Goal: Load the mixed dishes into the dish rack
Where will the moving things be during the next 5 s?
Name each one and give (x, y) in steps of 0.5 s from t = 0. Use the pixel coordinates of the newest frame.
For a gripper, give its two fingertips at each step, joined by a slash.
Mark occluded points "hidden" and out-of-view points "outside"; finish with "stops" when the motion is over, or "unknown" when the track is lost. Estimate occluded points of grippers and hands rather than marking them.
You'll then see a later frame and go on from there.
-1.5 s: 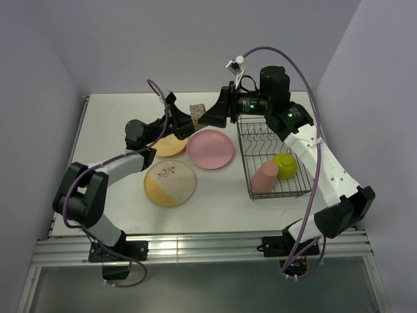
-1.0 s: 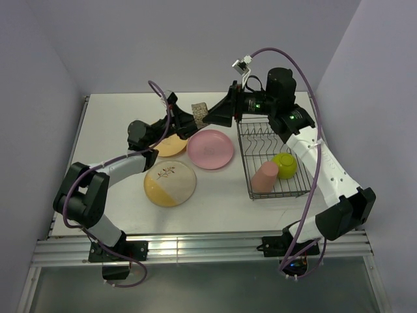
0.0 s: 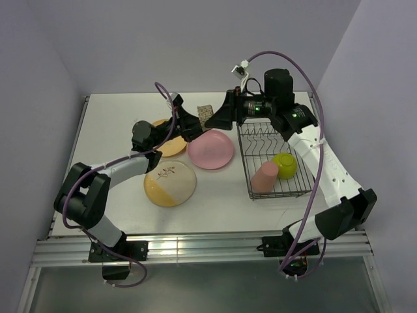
small speckled cup: (206, 117) (206, 115) (206, 114) (208, 116) (210, 118) (209, 118) (209, 118) (214, 120) (245, 130) (276, 152) (287, 176)
robot's left gripper: (213, 124)/(213, 124) (215, 121)/(214, 121) (214, 120)/(214, 120) (216, 122)/(216, 121) (217, 124)/(216, 123) (217, 124)/(217, 124) (217, 123)/(216, 123) (220, 135)/(211, 119) (213, 144)/(206, 127) (209, 134)/(220, 120) (183, 159)/(201, 151)
robot's right gripper: (205, 123)/(213, 118) (205, 120)/(207, 117) (205, 118)/(208, 115) (205, 111)/(208, 107) (205, 115)/(207, 111) (205, 122)/(206, 118) (205, 120)/(206, 117) (206, 120)/(209, 119) (225, 112)/(235, 115) (267, 149)/(285, 156) (279, 183)/(296, 192)

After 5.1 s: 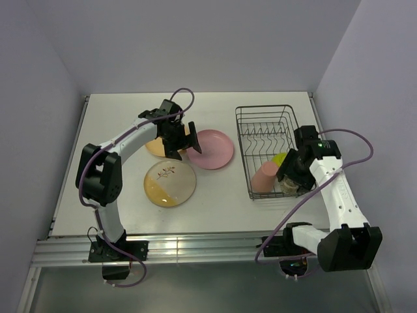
pink plate: (210, 149) (210, 149) (210, 149) (210, 149) (210, 149) (213, 151) (216, 154) (211, 145) (207, 133) (223, 126) (254, 119)
robot's left gripper: (182, 159)/(201, 152) (181, 156)/(200, 151) (181, 158)/(200, 155) (182, 162)/(202, 162) (184, 160)/(202, 161) (184, 159)/(199, 160) (195, 153)/(195, 153) (186, 141)/(186, 141) (179, 127)/(179, 127) (178, 131)/(184, 130) (147, 128)/(171, 123)
robot's right gripper: (281, 181)/(298, 190) (286, 175)/(302, 185) (283, 175)/(299, 183) (282, 180)/(298, 188) (282, 178)/(299, 187) (283, 169)/(300, 179) (282, 152)/(299, 163) (248, 136)/(265, 142) (229, 130)/(244, 136) (218, 129)/(219, 130) (244, 118)/(247, 119)

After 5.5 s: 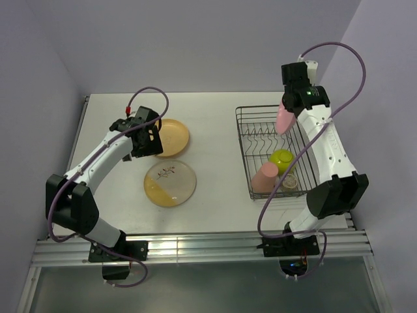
pink plate: (287, 112) (295, 117) (292, 119) (286, 126) (284, 132) stops
orange plate: (166, 138) (166, 138) (166, 138) (166, 138) (166, 138) (166, 138) (166, 138) (169, 133) (173, 125) (180, 124) (190, 123)
green bowl: (282, 162) (282, 162) (282, 162) (282, 162) (279, 166) (273, 169) stops
robot's left gripper: (131, 159)/(154, 154) (131, 162)/(154, 157) (128, 170)/(149, 162) (129, 172)/(149, 162) (138, 157)/(156, 146) (140, 152)/(157, 142) (143, 151)/(156, 143) (150, 145)/(150, 145) (148, 125)/(148, 125) (154, 134)/(154, 134) (164, 135)/(164, 135)
robot's right gripper: (300, 108)/(303, 108) (310, 113)/(314, 113) (305, 117)/(309, 117) (299, 124)/(302, 124) (294, 131)/(297, 131) (287, 137)/(300, 136) (291, 119)/(308, 122) (257, 87)/(285, 90) (220, 106)/(243, 106) (202, 108)/(220, 110) (196, 124)/(200, 124)

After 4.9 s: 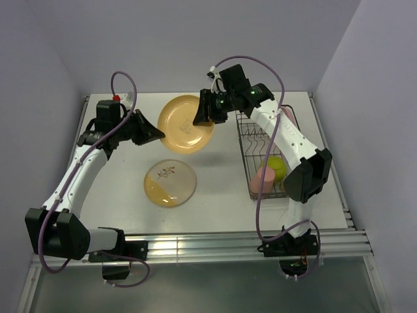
orange plate: (186, 124) (217, 116) (269, 121) (279, 131) (278, 130) (271, 130) (269, 133) stops
cream and yellow plate with twig pattern: (170, 183) (170, 183) (170, 183) (170, 183) (170, 183) (170, 183) (170, 183) (170, 183) (171, 182) (171, 174) (171, 160)
robot's left gripper: (163, 134)/(163, 134) (137, 143)/(155, 132) (130, 155)/(148, 144) (128, 162)/(147, 151) (127, 173)/(146, 163) (128, 179)/(147, 169) (131, 188)/(149, 178) (137, 191)/(149, 184) (147, 188)/(147, 188) (147, 184)/(147, 184) (147, 169)/(147, 169)
robot's right gripper: (195, 123)/(202, 124) (226, 115)/(230, 115) (278, 115)/(282, 115) (283, 127)/(287, 126) (279, 128)/(283, 127) (268, 136)/(284, 133) (269, 133)/(292, 132) (262, 110)/(288, 111) (231, 104)/(258, 101) (197, 130)/(220, 127) (178, 159)/(199, 160)

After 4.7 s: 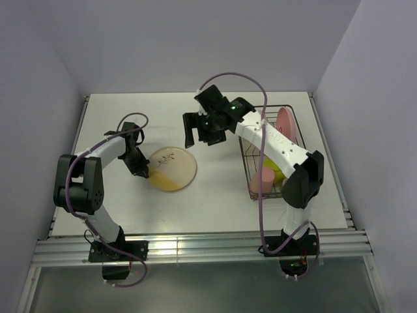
cream and yellow plate with twig pattern: (171, 169) (172, 155) (172, 154) (172, 154) (173, 154) (172, 153) (170, 153) (166, 150) (168, 134) (207, 119) (254, 107)
robot's left gripper: (147, 176)/(147, 176) (150, 164)/(150, 164) (151, 163)/(151, 163) (152, 164)/(152, 164) (152, 164)/(152, 164) (152, 163)/(152, 163) (152, 169)/(152, 169) (142, 170)/(154, 158) (123, 146)/(137, 134) (123, 147)/(137, 136) (129, 150)/(141, 140)
robot's right gripper: (186, 147)/(208, 144) (173, 162)/(192, 167) (167, 167)/(183, 180) (163, 157)/(171, 175) (167, 164)/(174, 182) (170, 159)/(176, 177) (171, 155)/(174, 166) (170, 155)/(171, 157) (171, 137)/(173, 138) (220, 103)/(223, 103) (262, 104)/(264, 104)

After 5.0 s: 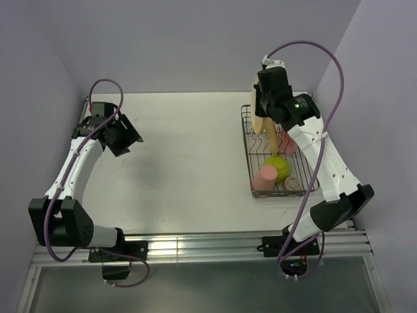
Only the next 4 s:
cream and yellow plate with twig pattern: (258, 106) (266, 117) (271, 121) (268, 124) (262, 131) (260, 135) (260, 133) stops
robot's left gripper: (129, 150)/(142, 140) (131, 149)/(143, 139) (132, 149)/(144, 140) (132, 150)/(144, 140) (132, 150)/(144, 140) (132, 150)/(144, 141) (133, 152)/(145, 143) (134, 155)/(145, 146) (143, 156)/(156, 147)
robot's right gripper: (261, 106)/(264, 106) (270, 114)/(272, 114) (274, 115)/(276, 115) (267, 121)/(269, 120) (260, 131)/(262, 130) (258, 137)/(261, 136) (254, 134)/(269, 134) (259, 129)/(276, 129) (259, 130)/(284, 133)

